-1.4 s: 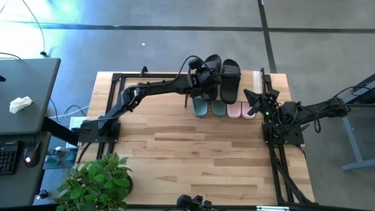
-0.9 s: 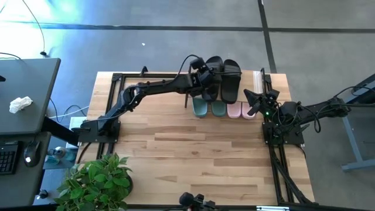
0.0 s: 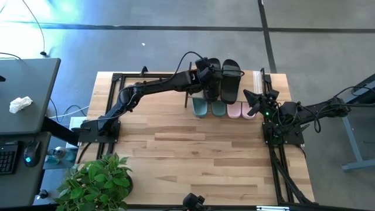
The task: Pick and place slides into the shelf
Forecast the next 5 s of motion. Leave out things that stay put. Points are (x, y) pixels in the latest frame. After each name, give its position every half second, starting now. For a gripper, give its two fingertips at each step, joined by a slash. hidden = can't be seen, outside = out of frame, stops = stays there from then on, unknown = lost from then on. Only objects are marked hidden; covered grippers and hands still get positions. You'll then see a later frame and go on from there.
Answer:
robot's left gripper: (213, 70)/(216, 79) (215, 81)/(216, 89) (215, 112)/(213, 117) (205, 93)/(205, 93) (161, 63)/(161, 64) (138, 66)/(138, 66) (118, 78)/(118, 78) (103, 87)/(103, 87) (106, 88)/(106, 88) (124, 92)/(124, 92) (134, 97)/(134, 97)
robot's right gripper: (243, 91)/(243, 91) (251, 82)/(251, 82) (243, 102)/(243, 102) (250, 79)/(250, 79) (291, 66)/(291, 66) (286, 78)/(286, 78) (272, 91)/(272, 91) (270, 95)/(270, 95) (280, 92)/(280, 92) (271, 97)/(271, 97) (272, 97)/(272, 97)

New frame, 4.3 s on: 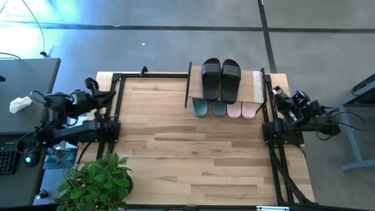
robot's left gripper: (118, 92)/(118, 92) (132, 96)/(132, 96) (139, 98)/(139, 98) (143, 102)/(143, 102) (148, 107)/(148, 107) stops
robot's right gripper: (274, 95)/(274, 95) (273, 97)/(273, 97) (267, 97)/(267, 97) (263, 99)/(263, 99) (244, 107)/(244, 107) (237, 109)/(237, 109) stops

